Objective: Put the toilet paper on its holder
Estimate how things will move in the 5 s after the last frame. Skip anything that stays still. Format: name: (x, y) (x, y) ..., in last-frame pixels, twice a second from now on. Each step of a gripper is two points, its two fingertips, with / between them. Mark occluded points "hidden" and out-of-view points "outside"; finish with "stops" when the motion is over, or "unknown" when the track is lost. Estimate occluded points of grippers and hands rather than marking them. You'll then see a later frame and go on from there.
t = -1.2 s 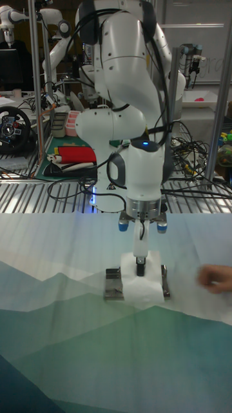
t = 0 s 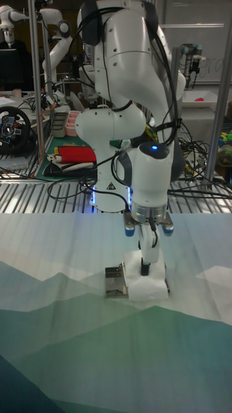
robot gripper: (145, 274)/(141, 255) (145, 276)/(140, 254) (146, 274)/(141, 252) (147, 271)/(142, 248) (148, 268)/(142, 246) (146, 263)/(141, 244) (144, 258)/(139, 241) (142, 252)/(138, 239) (140, 247)/(136, 237) (139, 242)/(134, 235) (137, 237)/(133, 233)

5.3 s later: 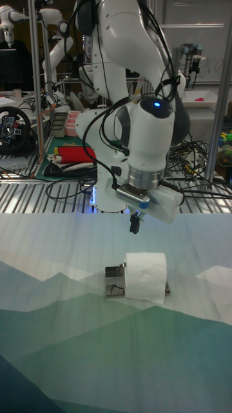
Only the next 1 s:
robot gripper: (136, 233)/(132, 232) (122, 236)/(118, 235) (109, 240)/(105, 238)

